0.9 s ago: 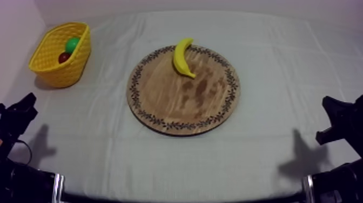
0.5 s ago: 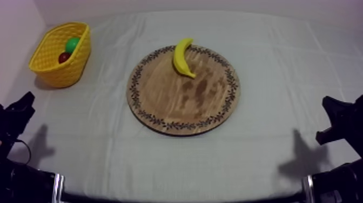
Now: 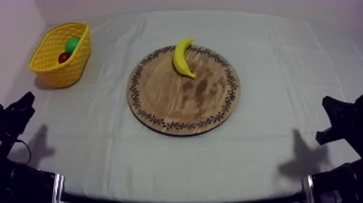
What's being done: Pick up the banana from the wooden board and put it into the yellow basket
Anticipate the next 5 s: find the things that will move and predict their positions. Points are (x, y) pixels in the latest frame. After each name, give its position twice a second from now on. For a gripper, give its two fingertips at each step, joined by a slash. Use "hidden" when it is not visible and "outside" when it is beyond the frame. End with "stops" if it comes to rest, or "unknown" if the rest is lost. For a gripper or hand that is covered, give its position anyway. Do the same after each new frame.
robot's left gripper: (31, 96)/(31, 96) (31, 96)/(31, 96) (31, 96)/(31, 96) (31, 98)/(32, 98) (31, 84)/(31, 84) (35, 31)/(35, 31) outside (142, 2)/(143, 2) (143, 16)/(173, 14) (153, 47)/(187, 49) (162, 55)/(190, 58)

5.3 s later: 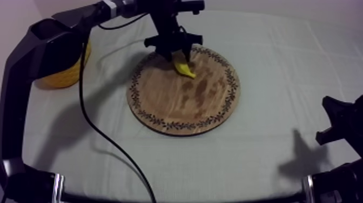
yellow banana: (182, 58) (179, 42) (171, 17) hidden (49, 19) (52, 27) (56, 40) (61, 54) stops
robot's left gripper: (165, 56)/(183, 58) (169, 42)/(181, 42) outside outside (39, 23)/(51, 20) (32, 28)/(48, 22) (20, 15)/(30, 11) (2, 20)/(3, 20) (14, 76)/(14, 76) (29, 103)/(29, 103) (32, 97)/(32, 97)

